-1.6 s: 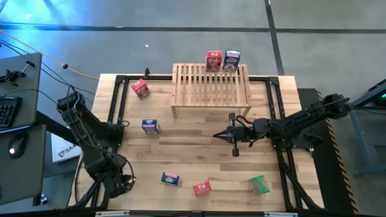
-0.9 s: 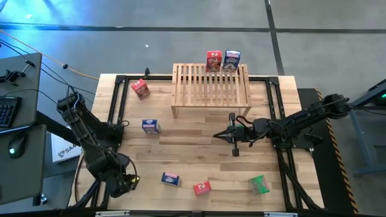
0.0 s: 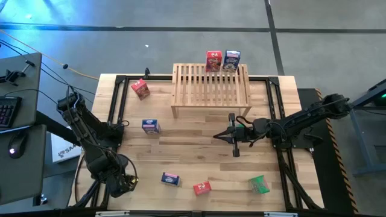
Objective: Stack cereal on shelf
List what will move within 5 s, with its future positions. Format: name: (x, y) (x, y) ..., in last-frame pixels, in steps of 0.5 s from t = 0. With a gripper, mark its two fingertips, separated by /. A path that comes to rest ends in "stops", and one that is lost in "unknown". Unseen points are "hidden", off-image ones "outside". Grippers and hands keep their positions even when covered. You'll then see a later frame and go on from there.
green cereal box: hidden hidden hidden (159, 125) (183, 83) (191, 81) (194, 80) (195, 78) (198, 77) stops
robot's left gripper: (112, 182)/(125, 186) (115, 180)/(127, 183) (129, 171)/(135, 175) (155, 119)/(159, 124) (177, 80)/(179, 86) (187, 76)/(187, 83) (188, 76)/(188, 83) (189, 72)/(189, 81) (191, 65)/(191, 75) (193, 74)/(193, 78) (200, 90)/(200, 90)

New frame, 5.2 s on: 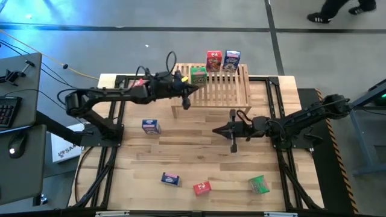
green cereal box: (198, 77) (197, 74) (195, 70) (194, 68) (193, 66) stops
robot's left gripper: (199, 87)/(199, 87) (201, 82)/(201, 82) (198, 78)/(198, 78) (194, 78)/(194, 78) (193, 76)/(193, 76) (192, 72)/(192, 72) (194, 73)/(194, 73) (196, 73)/(196, 73) (193, 79)/(193, 79) (179, 87)/(179, 87) (178, 90)/(178, 90)
robot's right gripper: (212, 131)/(212, 131) (212, 131)/(212, 131) (212, 131)/(212, 131) (212, 131)/(212, 131) (212, 131)/(212, 131) (212, 131)/(212, 131) (212, 131)/(212, 131) (212, 131)/(212, 131) (212, 130)/(212, 130) (221, 135)/(223, 129) (232, 129)/(237, 120)

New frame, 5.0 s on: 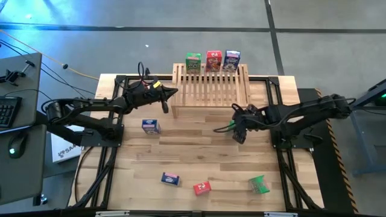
green cereal box: (236, 129) (236, 129) (234, 130) (223, 127) (201, 106) (197, 84) (196, 77) stops
robot's right gripper: (232, 129)/(237, 120) (233, 130)/(237, 120) (232, 137)/(235, 130) (222, 136)/(224, 131) (204, 111)/(204, 104) (199, 83)/(199, 77) (198, 81)/(199, 75) (195, 79)/(196, 70) (197, 74)/(198, 65) (213, 81)/(213, 80) (204, 86)/(204, 86)

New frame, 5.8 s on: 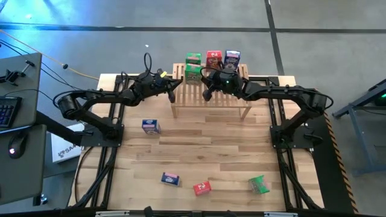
robot's left gripper: (182, 81)/(182, 81) (182, 81)/(182, 81) (183, 82)/(183, 82) (184, 81)/(184, 81) (184, 82)/(184, 82) (184, 82)/(184, 82) (184, 81)/(184, 81) (180, 75)/(180, 75) (183, 73)/(183, 73) stops
robot's right gripper: (201, 79)/(201, 79) (200, 82)/(200, 82) (200, 81)/(200, 81) (201, 78)/(201, 78) (202, 77)/(202, 77) (198, 78)/(198, 78) (198, 79)/(198, 79) (197, 85)/(197, 85) (196, 88)/(196, 88) stops

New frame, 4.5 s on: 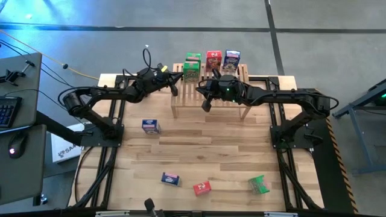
robot's left gripper: (183, 73)/(183, 73) (185, 72)/(185, 72) (180, 73)/(180, 73) (181, 73)/(181, 73) (179, 73)/(179, 73) (173, 82)/(173, 82) (173, 84)/(173, 84) (174, 88)/(174, 88) (176, 91)/(176, 91) stops
robot's right gripper: (196, 89)/(196, 89) (195, 90)/(195, 90) (204, 80)/(204, 79) (201, 75)/(201, 75) (202, 72)/(202, 72) (202, 113)/(202, 112) (208, 167)/(209, 155) (203, 191)/(203, 176) (202, 196)/(201, 182) (200, 193)/(200, 185) (195, 181)/(196, 173)

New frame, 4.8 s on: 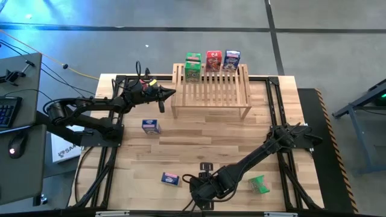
robot's right gripper: (198, 190)/(198, 182) (198, 149)/(198, 142) (206, 102)/(206, 95) (211, 78)/(211, 72) (209, 74)/(210, 67) (211, 72)/(212, 64) (213, 71)/(214, 64) (215, 72)/(215, 66) (216, 72)/(217, 65) (216, 70)/(217, 62) (216, 65)/(218, 56)

